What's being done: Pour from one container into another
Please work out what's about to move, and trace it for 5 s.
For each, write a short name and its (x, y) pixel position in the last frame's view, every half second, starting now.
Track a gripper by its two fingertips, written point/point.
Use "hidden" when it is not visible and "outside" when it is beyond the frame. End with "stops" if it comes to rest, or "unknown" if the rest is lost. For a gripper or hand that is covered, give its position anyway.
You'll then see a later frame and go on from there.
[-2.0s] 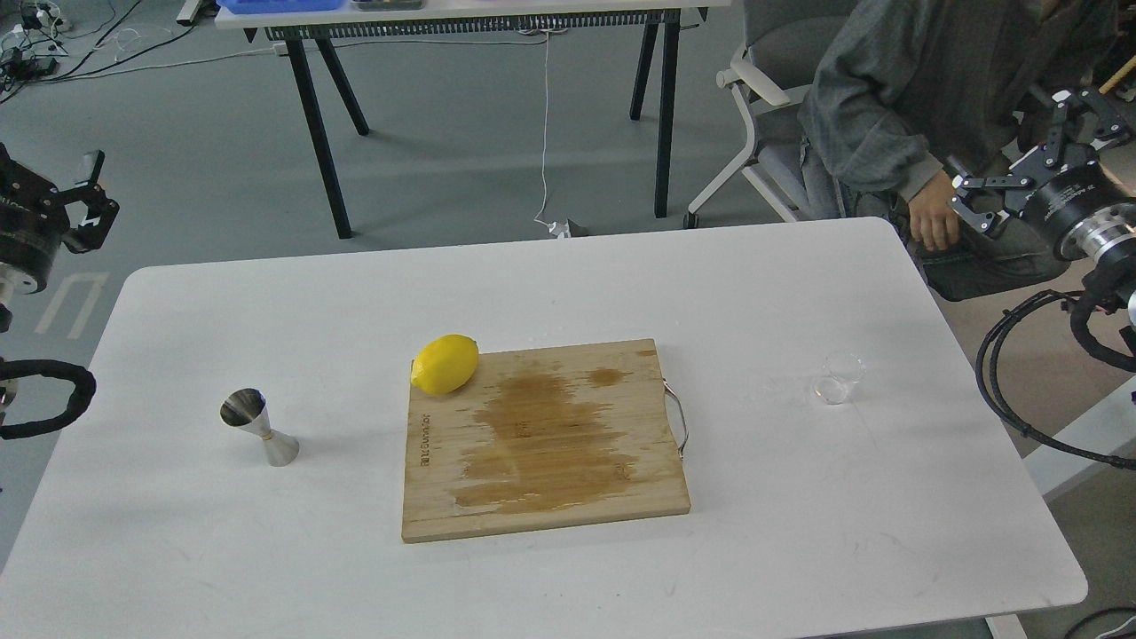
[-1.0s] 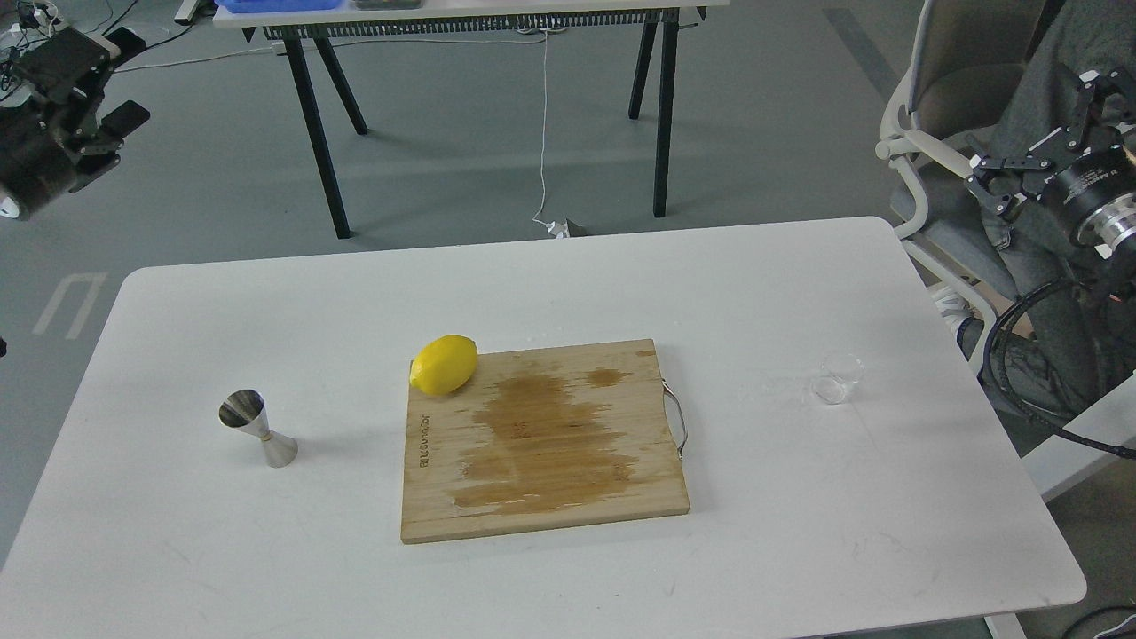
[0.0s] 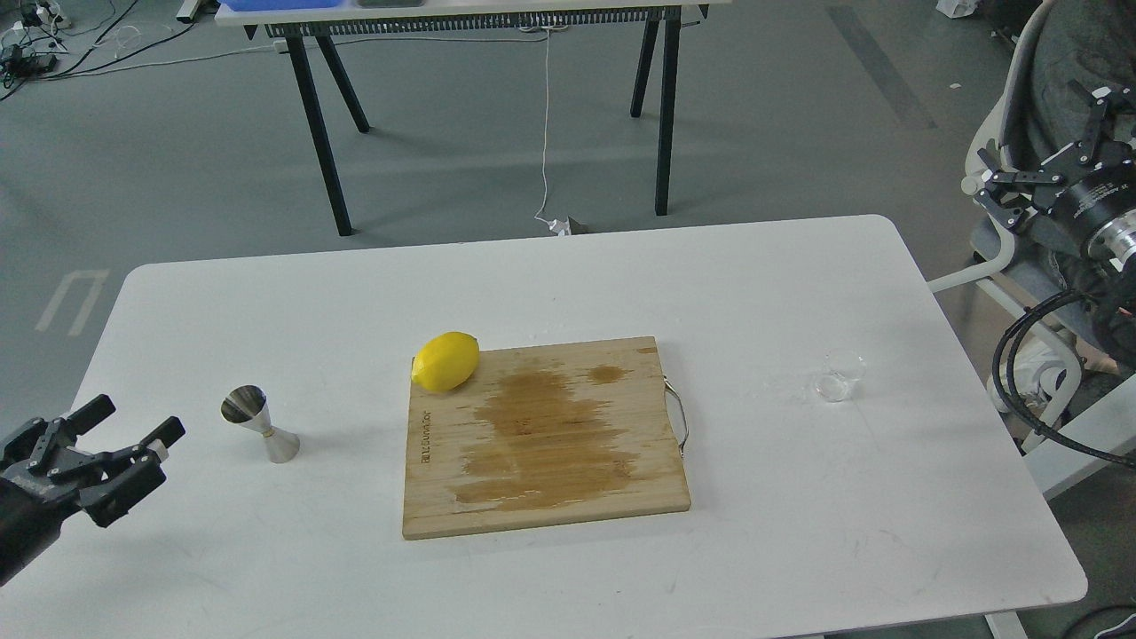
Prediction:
steel jigger: (259, 426) (259, 426) (259, 426) (258, 424) (256, 422) (266, 366) (374, 237) (574, 410) (546, 413) (540, 423) (540, 428)
robot's left gripper: (166, 406)/(96, 385) (230, 462)/(166, 454) (273, 437)/(214, 431) (293, 419)/(236, 415) (282, 400)/(261, 401) (267, 355)/(265, 355) (406, 177)/(404, 176) (590, 403)/(588, 400) (563, 402)/(552, 390) (574, 414)/(537, 375) (574, 422)/(534, 378)
robot's right gripper: (1074, 77)/(989, 138) (1076, 77)/(991, 138) (1076, 76)/(990, 138) (1082, 74)/(995, 136) (1088, 77)/(1002, 139) (1090, 85)/(1004, 147) (1097, 98)/(1013, 158) (1103, 95)/(1019, 156) (1090, 96)/(1008, 157) stops

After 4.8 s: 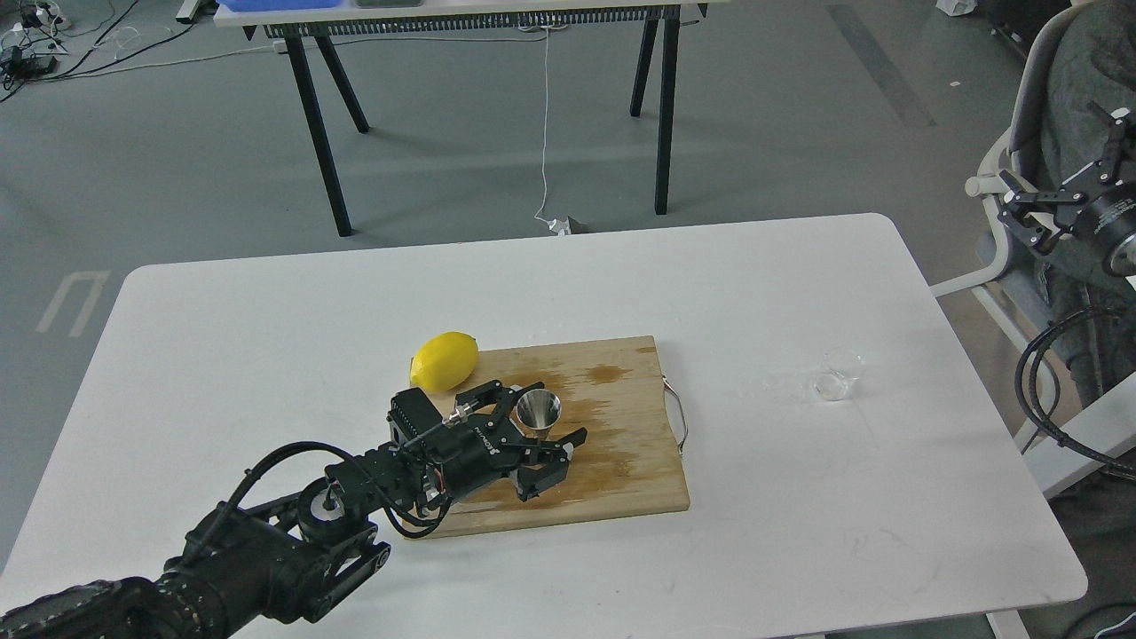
robot's left gripper: (575, 418)/(534, 374) (573, 425)/(533, 381) (559, 439)/(519, 397) (524, 439)/(484, 399) (434, 389)/(392, 354) (224, 112)/(196, 142) (137, 97)/(147, 162) (137, 143)/(164, 210) (164, 168)/(189, 233) (172, 182)/(196, 245) (171, 188)/(194, 251)
robot's right gripper: (1095, 100)/(1012, 160) (1093, 102)/(1010, 162) (1089, 103)/(1007, 163) (1089, 104)/(1007, 164) (1097, 99)/(1012, 158) (1055, 108)/(976, 166) (928, 135)/(865, 191) (1038, 148)/(954, 162) (999, 307)/(927, 327) (938, 357)/(874, 380) (889, 354)/(829, 377)

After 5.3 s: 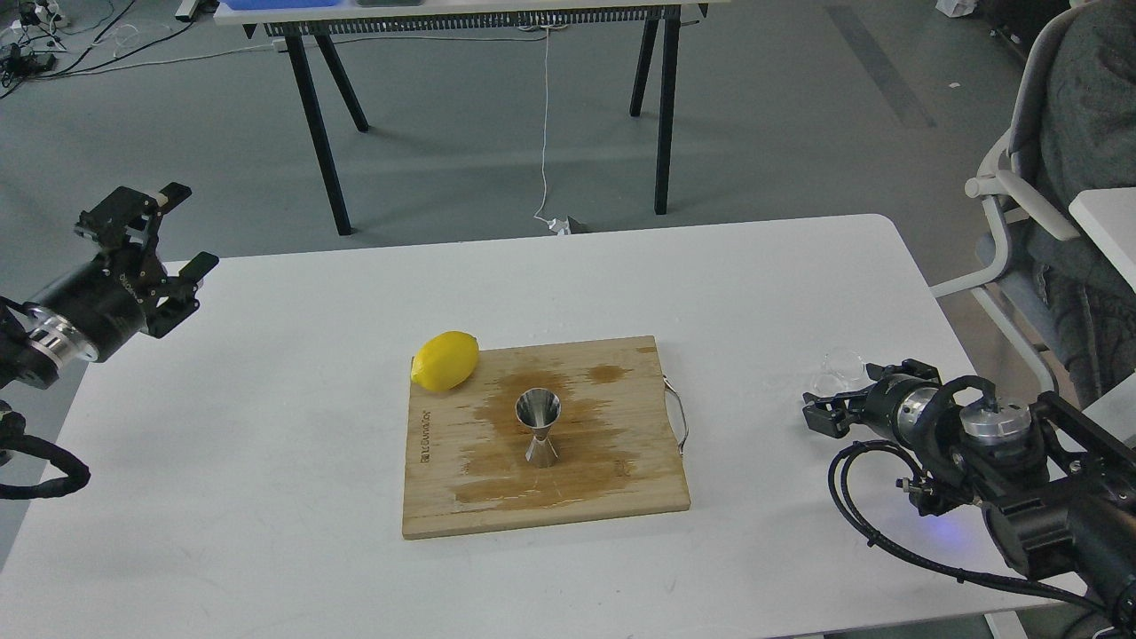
small clear glass cup: (838, 378) (838, 378) (836, 376) (800, 364) (695, 330) (590, 296) (543, 312) (556, 328) (533, 338) (536, 346) (538, 346)
robot's left gripper: (175, 190)/(198, 253) (175, 192)/(198, 255) (168, 199)/(191, 262) (169, 202)/(191, 264) (188, 205)/(210, 267) (179, 209)/(201, 271) (185, 213)/(206, 274) (203, 217)/(224, 278) (195, 219)/(218, 280) stops
robot's right gripper: (866, 361)/(809, 386) (866, 341)/(808, 365) (840, 351)/(811, 365) (834, 356)/(817, 365) (744, 264)/(731, 281) (590, 214)/(587, 237) (539, 297)/(548, 318) (535, 290)/(549, 306) (510, 305)/(528, 318) (513, 316)/(531, 327) (517, 318)/(535, 326)

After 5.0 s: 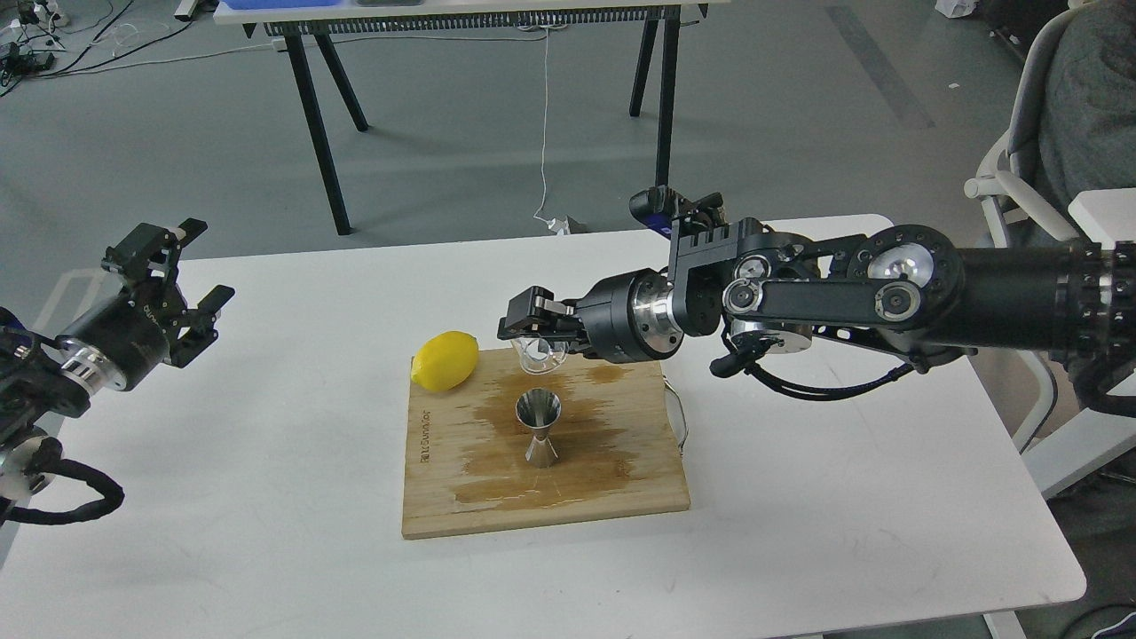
small clear glass cup: (538, 346) (529, 345) (521, 340) (514, 337) (512, 346) (509, 356) (537, 335) (630, 255) (722, 176) (934, 316) (898, 362)
robot's right gripper: (517, 318)/(535, 326) (500, 317)/(518, 322) (499, 323)/(517, 326) (492, 315)/(510, 317) (482, 328)/(500, 329) (481, 337)/(499, 337) (489, 345)/(507, 344) (489, 314)/(506, 318) (670, 140)/(660, 163) (933, 295)/(912, 298) (884, 358)/(865, 358)

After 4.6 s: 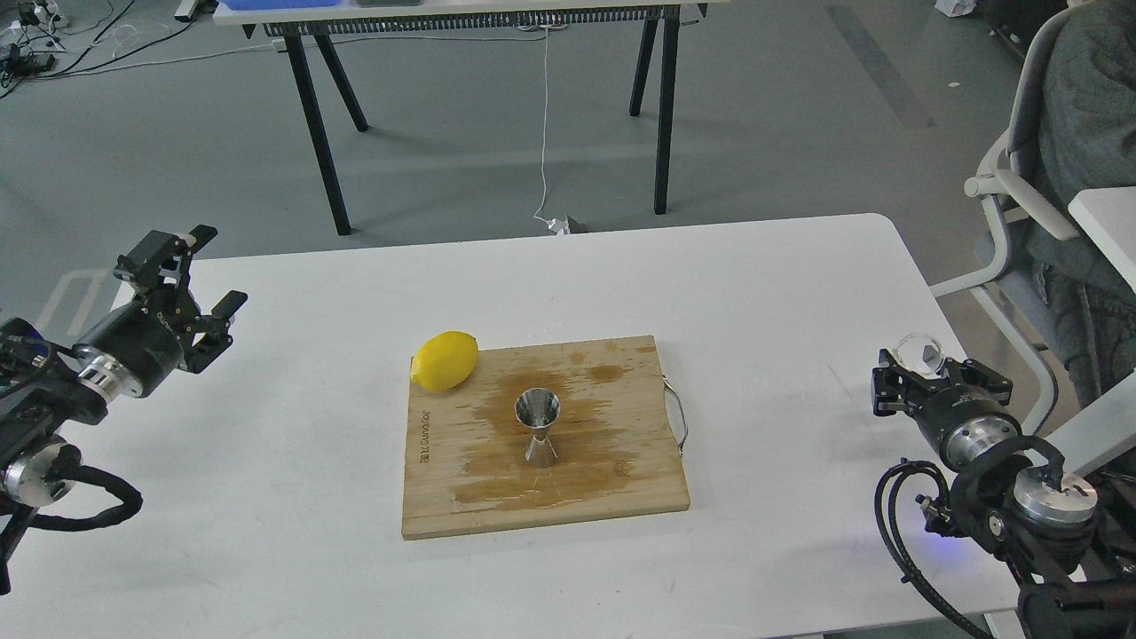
small clear glass cup: (919, 360) (889, 363) (859, 365) (846, 369) (840, 377) (835, 379) (834, 378) (830, 377) stops
robot's right gripper: (920, 329)/(900, 331) (880, 345)/(861, 346) (862, 345)/(844, 346) (843, 355)/(822, 356) (845, 362)/(813, 365) (855, 359)/(800, 364) (859, 359)/(795, 365) (858, 359)/(795, 365) (827, 357)/(801, 359) (817, 349)/(803, 351) (835, 358)/(794, 363)

